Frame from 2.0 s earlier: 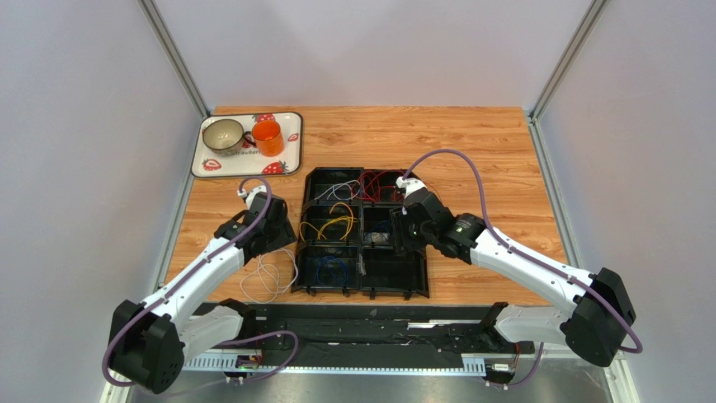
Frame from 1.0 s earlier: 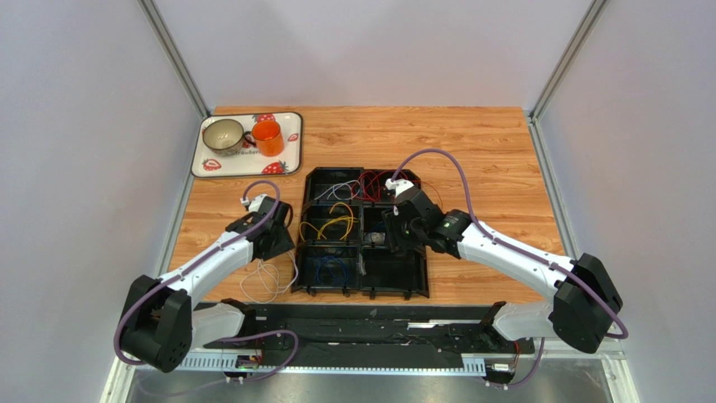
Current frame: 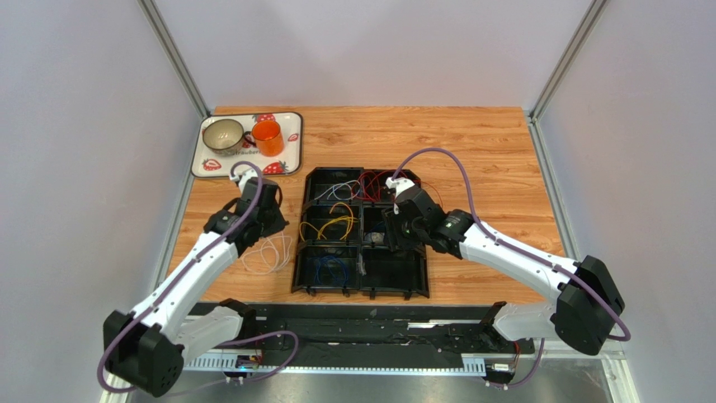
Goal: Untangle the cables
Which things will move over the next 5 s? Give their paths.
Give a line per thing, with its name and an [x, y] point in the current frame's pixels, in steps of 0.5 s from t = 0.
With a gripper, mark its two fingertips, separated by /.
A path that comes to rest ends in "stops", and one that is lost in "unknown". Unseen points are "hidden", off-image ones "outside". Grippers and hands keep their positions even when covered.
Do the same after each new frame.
white cable: [266, 253] [267, 224] [281, 212] [290, 209] [316, 215] [310, 216] [306, 218] [304, 219] [320, 215] [350, 212] [384, 206]
robot's left gripper: [280, 222]/[280, 222] [255, 184]/[255, 184] [263, 178]/[263, 178] [286, 174]/[286, 174] [297, 181]/[297, 181] [299, 183]/[299, 183] [299, 184]/[299, 184] [299, 185]/[299, 185] [307, 191]/[307, 191] [336, 206]/[336, 206] [345, 212]/[345, 212]
robot's right gripper: [385, 242]/[396, 238] [383, 242]/[394, 238] [379, 242]/[391, 238] [356, 246]/[370, 238] [330, 221]/[348, 211] [321, 224]/[339, 215] [322, 219]/[324, 218] [320, 218]/[320, 218] [339, 205]/[339, 205] [369, 204]/[369, 204] [423, 205]/[423, 205]

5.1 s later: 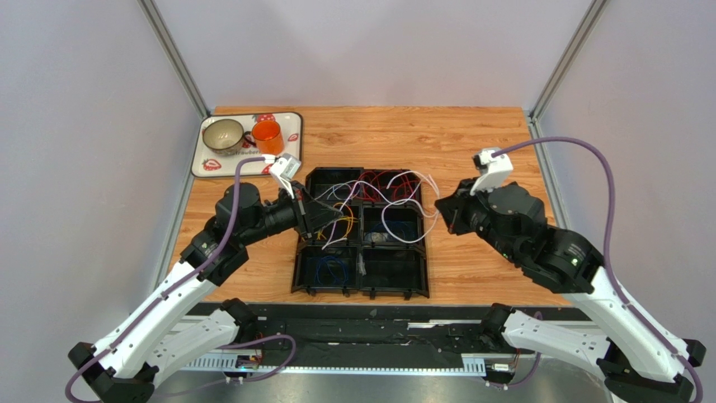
white cable: [387, 206] [416, 202] [423, 210] [427, 217] [424, 229] [406, 235] [389, 250] [392, 259] [390, 266] stops
robot's left gripper: [341, 212]/[341, 212] [325, 215]/[325, 215] [378, 230]/[378, 230] [394, 251]/[394, 251] [384, 250]/[394, 255] [331, 225]/[344, 231] [250, 226]/[265, 230] [245, 235]/[262, 239] stops
robot's right gripper: [438, 202]/[438, 202] [486, 201]/[486, 201] [464, 205]/[464, 205] [462, 207]/[462, 207] [453, 212]/[453, 212] [427, 220]/[427, 220] [400, 235]/[400, 235] [405, 248]/[405, 248] [405, 259]/[405, 259] [403, 262]/[403, 262] [412, 259]/[412, 259]

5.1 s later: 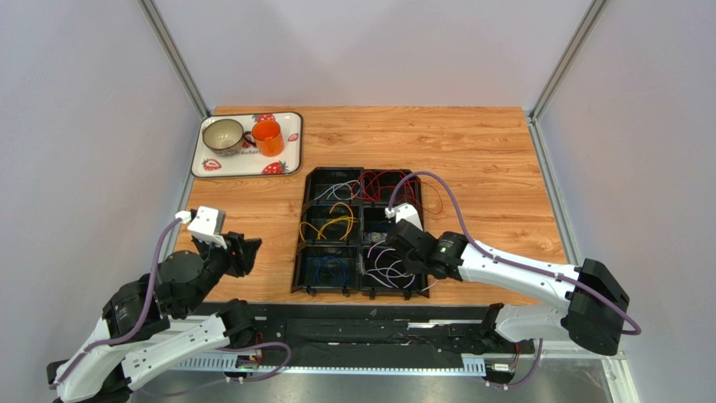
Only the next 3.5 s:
robot's right gripper: [410, 260]/[410, 260] [400, 271]/[400, 271] [400, 267]/[400, 267] [396, 262]/[406, 256] [423, 255]/[443, 253] [429, 259]/[445, 262] [414, 263]/[428, 264] [405, 244]/[428, 244]

